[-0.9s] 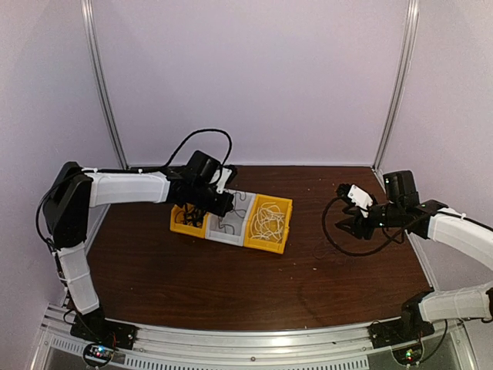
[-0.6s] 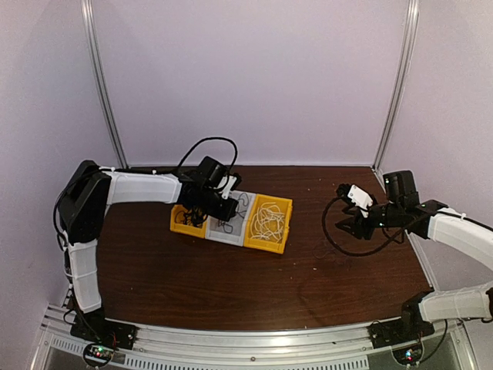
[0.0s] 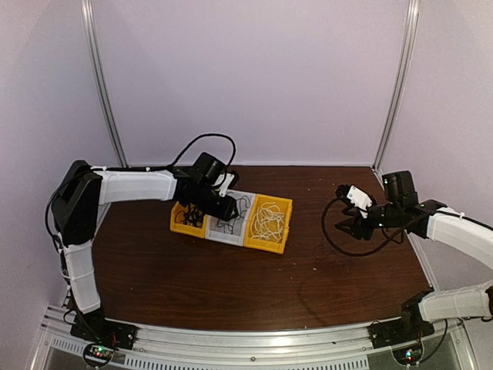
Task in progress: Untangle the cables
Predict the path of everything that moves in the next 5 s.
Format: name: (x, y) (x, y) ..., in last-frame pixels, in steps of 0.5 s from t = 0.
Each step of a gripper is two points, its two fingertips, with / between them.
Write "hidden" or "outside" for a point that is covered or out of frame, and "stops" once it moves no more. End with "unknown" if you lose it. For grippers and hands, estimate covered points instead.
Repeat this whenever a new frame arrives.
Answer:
robot's left gripper: (227, 212)/(237, 215) (232, 203)/(234, 203) (233, 206)/(233, 206) (236, 209)/(236, 209) (239, 208)/(239, 208) (208, 202)/(221, 207) (176, 198)/(193, 202) (162, 191)/(180, 193) (173, 202)/(187, 202) (182, 195)/(195, 195) (213, 205)/(225, 208)
robot's right gripper: (336, 226)/(343, 212) (336, 227)/(343, 213) (320, 215)/(325, 200) (248, 201)/(251, 188) (241, 199)/(241, 197) (228, 192)/(228, 192) (231, 204)/(231, 204) (232, 214)/(236, 207) (249, 182)/(255, 171) (331, 225)/(335, 217) (349, 259)/(352, 247)

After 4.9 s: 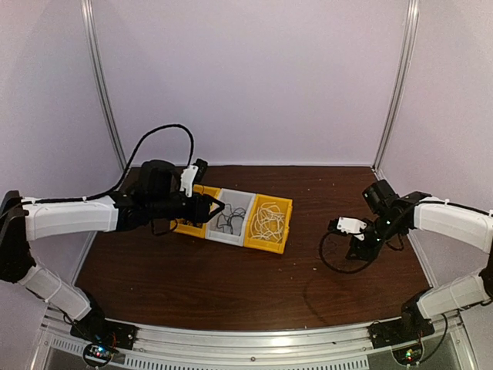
yellow and grey three-bin tray: (231, 218) (231, 218) (231, 218) (231, 218) (231, 218) (231, 218) (233, 216) (243, 233) stops
thin purple cable: (330, 250) (330, 250) (330, 250) (333, 212) (299, 198) (255, 186) (242, 195) (242, 215) (243, 222) (242, 227) (243, 228)
thin dark grey cable: (230, 217) (230, 217) (230, 217) (230, 217) (230, 217) (230, 217) (231, 217) (242, 234) stops
black cable: (193, 212) (193, 212) (193, 212) (193, 212) (193, 212) (193, 212) (194, 216) (202, 231) stops
white cable: (267, 223) (267, 223) (267, 223) (267, 223) (267, 223) (267, 223) (270, 215) (283, 234) stops
robot's left gripper: (212, 203)/(224, 207) (216, 206)/(228, 210) (181, 192)/(200, 194) (178, 200)/(187, 200) (172, 202)/(184, 203) (172, 206)/(184, 207) (177, 215)/(181, 215) (184, 231)/(188, 231) (178, 224)/(191, 224) (167, 207)/(186, 207) (158, 158)/(181, 159)
robot's right gripper: (348, 258)/(351, 246) (351, 264)/(354, 254) (349, 260)/(349, 260) (350, 194)/(350, 194) (321, 169)/(321, 169) (287, 166)/(287, 166) (264, 165)/(264, 165) (252, 185)/(252, 185) (251, 210)/(251, 210) (248, 229)/(248, 226) (261, 205)/(264, 192)

